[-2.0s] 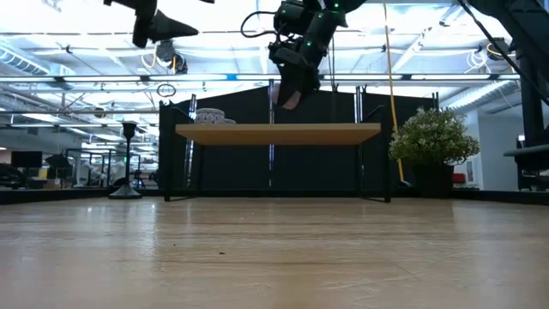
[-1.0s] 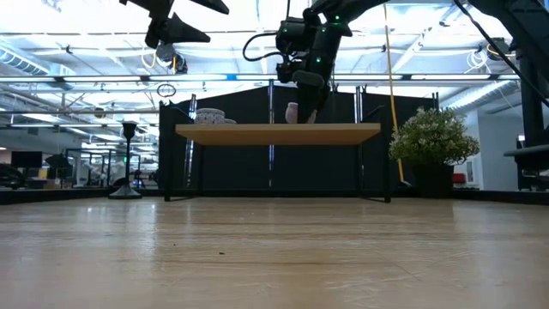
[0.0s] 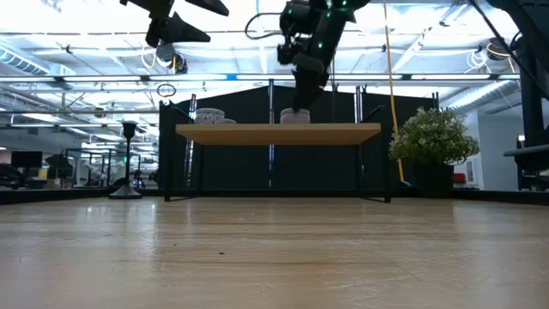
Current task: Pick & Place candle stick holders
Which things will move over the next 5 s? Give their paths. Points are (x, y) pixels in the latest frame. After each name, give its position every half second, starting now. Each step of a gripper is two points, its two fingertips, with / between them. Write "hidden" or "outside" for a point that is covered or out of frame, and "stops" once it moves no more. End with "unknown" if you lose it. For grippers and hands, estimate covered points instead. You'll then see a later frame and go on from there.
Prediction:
pink patterned tin: (295, 118) (295, 118) (295, 118) (295, 118) (295, 118) (295, 118) (292, 118) (292, 118) (291, 117) (289, 115) (267, 115)
robot's left gripper: (214, 38)/(230, 13) (220, 38)/(236, 18) (263, 50)/(278, 40) (287, 77)/(303, 67) (290, 96)/(308, 87) (291, 110)/(308, 102) (290, 118)/(306, 112) (287, 128)/(304, 124) (286, 127)/(301, 125) (286, 126)/(301, 124) (256, 116)/(272, 116)
robot's right gripper: (298, 108)/(303, 109) (324, 62)/(330, 70) (360, 63)/(367, 75) (385, 77)/(388, 88) (386, 77)/(389, 87) (386, 77)/(389, 87) (387, 78)/(390, 88) (391, 85)/(394, 93) (394, 93)/(397, 102) stops

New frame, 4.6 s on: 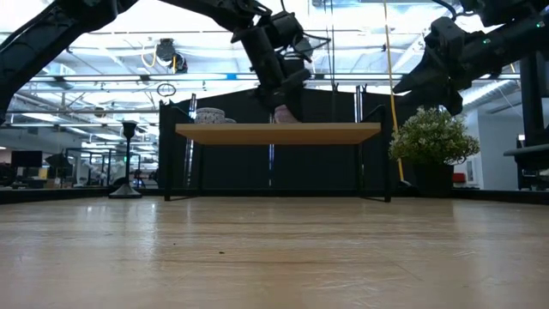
pink patterned tin: (289, 115) (261, 114) (242, 116) (236, 118) stops
robot's left gripper: (287, 121)/(302, 119) (247, 118)/(262, 120) (233, 122)/(248, 125) (231, 129)/(246, 132) (228, 120)/(244, 122) (228, 108)/(244, 109) (201, 60)/(221, 51) (180, 96)/(201, 97) (188, 110)/(206, 111) (189, 110)/(199, 111) (191, 111)/(200, 113)

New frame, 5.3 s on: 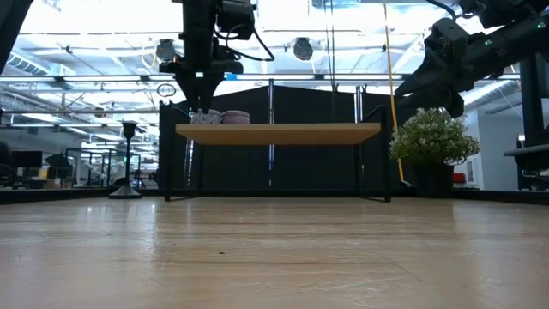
black candlestick holder: (127, 161) (127, 161) (127, 161) (127, 161) (127, 161) (122, 160) (123, 157) (137, 132) (150, 127) (150, 120) (149, 107)
robot's left gripper: (195, 112)/(204, 113) (180, 71)/(190, 72) (141, 95)/(150, 98) (130, 112)/(144, 117) (133, 118)/(146, 121) (119, 140)/(130, 144) (127, 134)/(128, 134) (147, 99)/(148, 98) (149, 96)/(150, 96) (148, 97)/(150, 97) (135, 102)/(136, 102)

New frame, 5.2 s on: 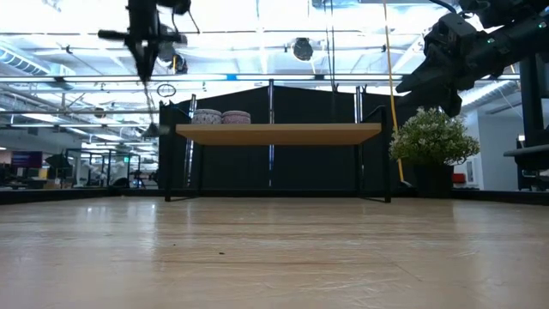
black candlestick holder: (149, 101) (188, 57) (244, 46) (277, 53) (286, 50) (296, 53) (300, 56) (300, 57) (298, 63) (307, 58) (331, 66)
robot's left gripper: (146, 80)/(148, 80) (178, 33)/(180, 33) (224, 16)/(225, 15) (256, 24)/(257, 23) (265, 13)/(266, 11) (275, 22)/(276, 21) (276, 23)/(277, 22) (276, 22)/(277, 21) (268, 9)/outside outside (219, 14)/(236, 3)
robot's right gripper: (397, 92)/(398, 102) (396, 91)/(397, 101) (384, 37)/(381, 50) (333, 18)/(333, 26) (293, 22)/(293, 32) (279, 28)/(278, 39) (278, 38)/(278, 44) (279, 42)/(279, 43) (283, 51)/(283, 51) (296, 45)/(297, 45) (328, 51)/(328, 52)

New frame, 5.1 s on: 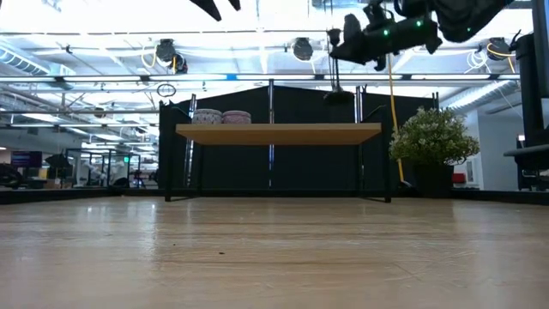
black candlestick holder: (336, 68) (337, 91) (340, 100) stops
robot's left gripper: (223, 21)/(240, 10) (237, 40)/(255, 26) (238, 39)/(256, 25) (237, 39)/(256, 25) (238, 39)/(257, 24) (238, 38)/(256, 24) (239, 38)/(256, 23) (219, 39)/(238, 24) outside outside outside
robot's right gripper: (331, 53)/(332, 54) (331, 77)/(332, 78) (333, 87)/(333, 87) (332, 89)/(333, 90) (332, 93)/(334, 94) (334, 94)/(337, 95) (336, 97)/(348, 99) (351, 71)/(360, 76) (378, 49)/(381, 59) (378, 57)/(379, 71) (369, 51)/(370, 68)

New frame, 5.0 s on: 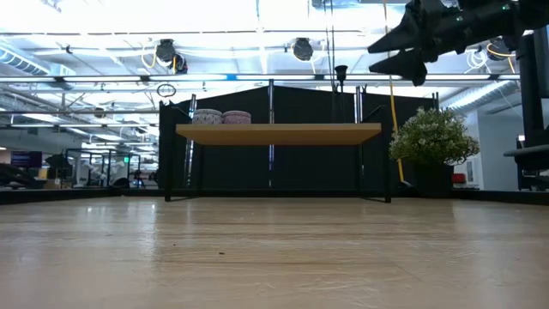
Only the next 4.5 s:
black candlestick holder: hidden hidden hidden hidden hidden (160, 62) (293, 34) (329, 50) (338, 56) (347, 61)
robot's left gripper: outside outside outside outside outside (130, 12)/(130, 11) outside (297, 16)/(298, 15) (324, 17)/(325, 16) (314, 27)/(315, 26)
robot's right gripper: (369, 51)/(370, 68) (368, 49)/(369, 67) (368, 49)/(369, 67) (368, 49)/(369, 67) (365, 34)/(366, 53) (365, 32)/(366, 51) (337, 14)/(333, 34) (335, 32)/(325, 47) (331, 55)/(323, 67) (329, 56)/(325, 63)

